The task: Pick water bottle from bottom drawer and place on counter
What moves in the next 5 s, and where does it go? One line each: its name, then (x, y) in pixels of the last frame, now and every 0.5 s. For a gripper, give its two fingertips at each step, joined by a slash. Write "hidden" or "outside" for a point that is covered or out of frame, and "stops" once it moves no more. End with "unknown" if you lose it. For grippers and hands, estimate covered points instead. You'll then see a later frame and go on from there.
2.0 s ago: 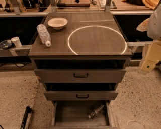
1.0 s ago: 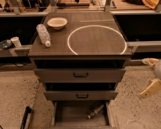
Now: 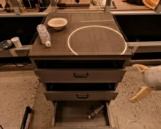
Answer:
robot gripper with yellow fingers: (133, 66)/(130, 101) (110, 80)/(110, 113) (102, 89)/(105, 120) (101, 93)/(106, 124) (96, 94)/(100, 122) (90, 95)/(93, 120) (92, 99)/(94, 119) (95, 103)/(99, 125) (96, 105)/(100, 126) (95, 104)/(99, 124) (97, 104)/(100, 121)

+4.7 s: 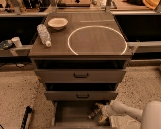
clear water bottle with red and blue label: (96, 111) (97, 111) (97, 111) (96, 114) (96, 116) (94, 116) (93, 114) (98, 107) (108, 91) (118, 70) (119, 51)
robot gripper with yellow fingers: (95, 104)/(99, 122) (96, 104)/(100, 121) (96, 105)/(99, 119) (95, 109)/(97, 118) (95, 112)/(97, 120) (93, 111)/(95, 120) (93, 109)/(94, 119) (98, 101)/(100, 112) (109, 85)/(111, 98) (119, 64)/(119, 76) (121, 45)/(119, 57)

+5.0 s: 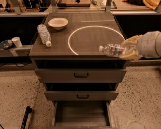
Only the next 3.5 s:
clear water bottle with red and blue label: (119, 51) (114, 44) (106, 43) (104, 40) (99, 35) (96, 33) (93, 29) (94, 33)
robot gripper with yellow fingers: (121, 45)/(119, 57) (114, 38)/(113, 49) (107, 37)/(105, 47) (104, 34)/(103, 44) (100, 29)/(98, 39) (97, 27)/(95, 37) (94, 24)/(91, 33) (96, 20)/(90, 37)

